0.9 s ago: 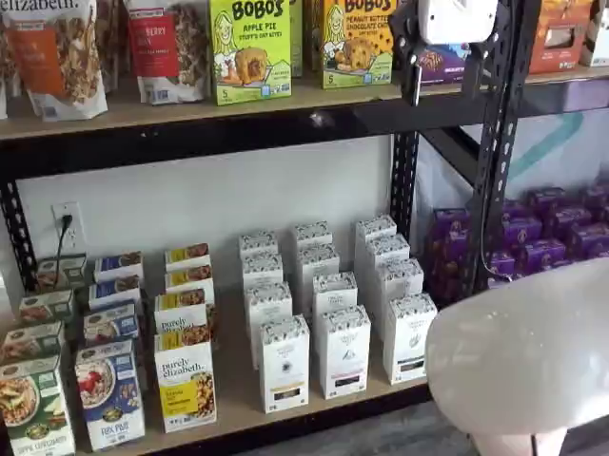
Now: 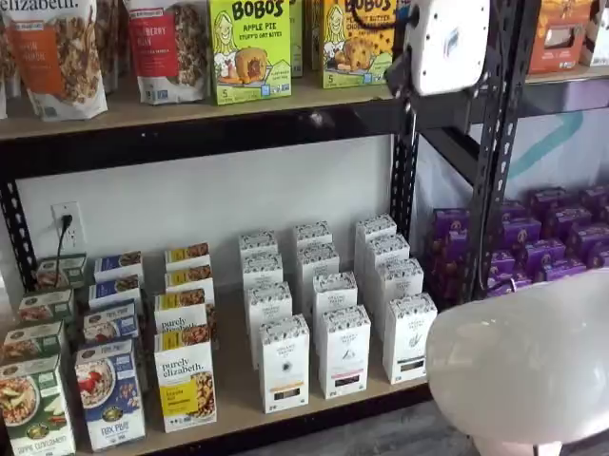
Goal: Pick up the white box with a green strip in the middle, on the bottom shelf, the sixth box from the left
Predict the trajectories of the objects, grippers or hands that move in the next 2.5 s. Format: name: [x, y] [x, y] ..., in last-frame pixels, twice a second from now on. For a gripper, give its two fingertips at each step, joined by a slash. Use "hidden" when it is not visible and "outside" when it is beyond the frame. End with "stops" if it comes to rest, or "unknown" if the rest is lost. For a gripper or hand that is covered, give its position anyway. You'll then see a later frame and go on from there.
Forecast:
white robot gripper with black fingers: [410, 143]/[465, 134] [406, 214]/[457, 203] [402, 284]/[448, 273] [394, 299]/[437, 288] [385, 314]/[427, 304] [377, 329]/[416, 319]

